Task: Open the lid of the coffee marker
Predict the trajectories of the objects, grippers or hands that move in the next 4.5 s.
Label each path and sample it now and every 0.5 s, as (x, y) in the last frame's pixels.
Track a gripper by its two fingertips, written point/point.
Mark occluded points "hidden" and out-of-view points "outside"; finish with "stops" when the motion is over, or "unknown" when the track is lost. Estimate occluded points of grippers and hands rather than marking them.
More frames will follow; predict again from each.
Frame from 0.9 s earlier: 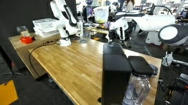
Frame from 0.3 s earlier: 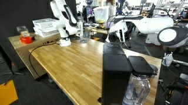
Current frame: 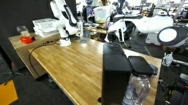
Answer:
black coffee maker lid: (113, 48) (113, 48) (113, 47) (113, 45) (113, 44) stops
gripper: (111, 47)/(111, 47) (111, 46)/(111, 45) (111, 41)/(111, 41) (110, 33)/(110, 33) (105, 37)/(105, 37) (106, 36)/(106, 36) (105, 32)/(105, 32) (104, 24)/(104, 24) (100, 19)/(100, 19) (93, 17)/(90, 13)

